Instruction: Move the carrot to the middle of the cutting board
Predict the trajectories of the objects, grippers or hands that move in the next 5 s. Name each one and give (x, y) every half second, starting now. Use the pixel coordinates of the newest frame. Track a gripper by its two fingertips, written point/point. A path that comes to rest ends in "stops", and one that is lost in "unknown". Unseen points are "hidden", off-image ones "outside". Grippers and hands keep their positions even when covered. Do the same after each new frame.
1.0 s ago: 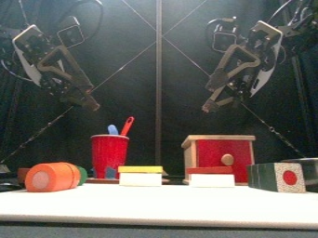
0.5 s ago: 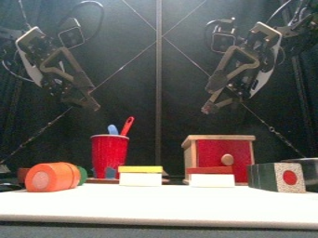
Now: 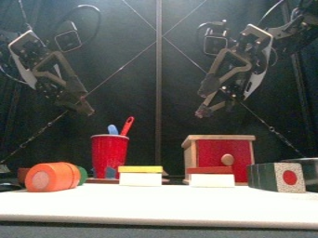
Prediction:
orange toy carrot: (55, 177) (55, 177) (55, 177) (46, 172) (42, 172) (40, 172) (40, 172) (40, 172) (40, 173) (40, 174) (36, 174)
left gripper: (83, 98)/(91, 114) (60, 112)/(69, 133) (63, 130)/(53, 164) (80, 147)/(57, 169) (86, 144)/(65, 166) (92, 103)/(82, 129) (66, 133)/(51, 147) (65, 151)/(41, 161) (68, 170)/(40, 173) (65, 179)/(33, 178) (57, 183)/(29, 180)
right gripper: (201, 95)/(198, 116) (196, 101)/(195, 122) (197, 103)/(196, 124) (205, 126)/(204, 130) (209, 136)/(208, 134) (210, 137)/(209, 135) (212, 138)/(211, 136) (216, 141)/(214, 140) (224, 142)/(218, 144) (235, 137)/(223, 148) (240, 138)/(226, 150)

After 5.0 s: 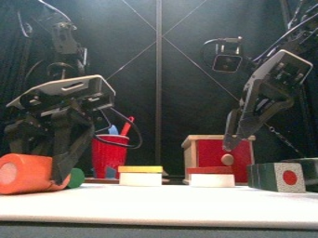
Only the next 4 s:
orange toy carrot: (36, 174) (122, 165) (190, 176) (197, 178) (195, 178) (195, 178) stops
left gripper: (57, 183)/(29, 180) (145, 168)/(112, 173) (211, 176)/(173, 189) (217, 172)/(177, 188) (215, 157)/(172, 177) (200, 133)/(166, 151) (184, 106)/(160, 123) (144, 81)/(134, 99) (101, 57)/(104, 76)
right gripper: (240, 138)/(226, 150) (251, 126)/(234, 139) (262, 113)/(242, 127) (266, 113)/(245, 127) (266, 113)/(245, 127) (264, 105)/(243, 121) (261, 95)/(240, 114) (242, 84)/(226, 106) (219, 74)/(209, 98)

